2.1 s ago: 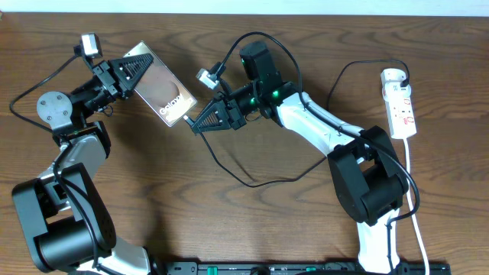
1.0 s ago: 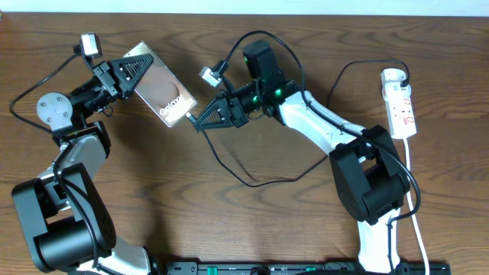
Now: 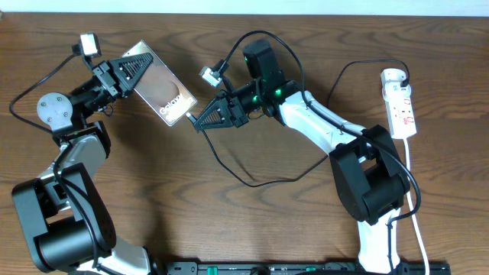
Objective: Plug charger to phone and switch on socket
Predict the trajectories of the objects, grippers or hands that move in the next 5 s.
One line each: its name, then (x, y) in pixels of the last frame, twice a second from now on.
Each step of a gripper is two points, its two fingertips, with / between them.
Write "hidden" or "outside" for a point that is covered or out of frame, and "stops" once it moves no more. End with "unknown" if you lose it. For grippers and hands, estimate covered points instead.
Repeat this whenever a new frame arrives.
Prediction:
Galaxy smartphone: (160, 82) (160, 82) (161, 82) (162, 82) (162, 82) (162, 82) (162, 82) (165, 85) (164, 89) (153, 100) (150, 117)
robot's left gripper: (150, 57)/(150, 57) (151, 56)/(150, 56) (151, 56)/(150, 56) (153, 55)/(153, 55) (153, 55)/(153, 55) (154, 56)/(154, 56) (155, 57)/(155, 56) (161, 60)/(161, 60) (151, 61)/(151, 61) (134, 71)/(134, 70) (131, 107)/(132, 107)
robot's right gripper: (195, 125)/(195, 125) (195, 125)/(195, 125) (195, 125)/(195, 125) (195, 125)/(195, 125) (195, 126)/(195, 126) (194, 126)/(194, 126) (193, 124)/(193, 124) (195, 126)/(191, 121) (200, 120)/(195, 111) (240, 92)/(262, 96) (247, 89)/(273, 92)

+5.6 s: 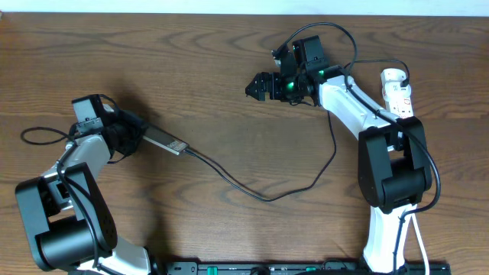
Galaxy smartphone: (155, 137) (157, 140) (169, 134) stops
robot's left gripper: (145, 126)/(145, 125) (147, 132)/(147, 131) (145, 135)/(149, 123) (140, 129)/(147, 114) (109, 76)/(134, 63) (124, 74)/(151, 64) (122, 76)/(151, 66) stops
robot's right gripper: (248, 90)/(274, 93) (248, 91)/(274, 94) (248, 91)/(274, 94) (248, 91)/(274, 94) (258, 90)/(287, 90) (387, 26)/(433, 37) (420, 76)/(451, 87) (385, 89)/(410, 97) (384, 88)/(409, 98) (378, 87)/(406, 96) (377, 87)/(406, 96)

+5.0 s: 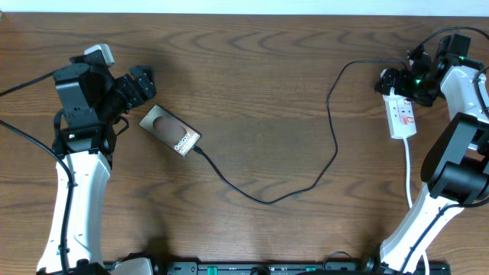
robot's left gripper: (123, 79)/(151, 69) (123, 80)/(152, 69) (123, 80)/(152, 69) (123, 80)/(152, 69) (123, 80)/(152, 69) (125, 84)/(153, 73) (125, 86)/(153, 75) (127, 96)/(154, 83) (117, 109)/(153, 103) (121, 151)/(157, 147) (125, 158)/(160, 155)
robot's right gripper: (377, 87)/(406, 96) (377, 87)/(406, 97) (377, 87)/(406, 98) (372, 90)/(400, 103) (374, 89)/(403, 103) (425, 52)/(462, 77) (443, 46)/(481, 75) stops

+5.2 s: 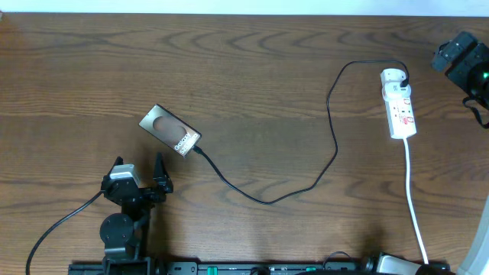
robot's right gripper: (443, 47)/(481, 77) (443, 47)/(481, 77) (426, 65)/(465, 93) (372, 91)/(412, 101) (357, 155)/(396, 160) (361, 154)/(402, 158) stops

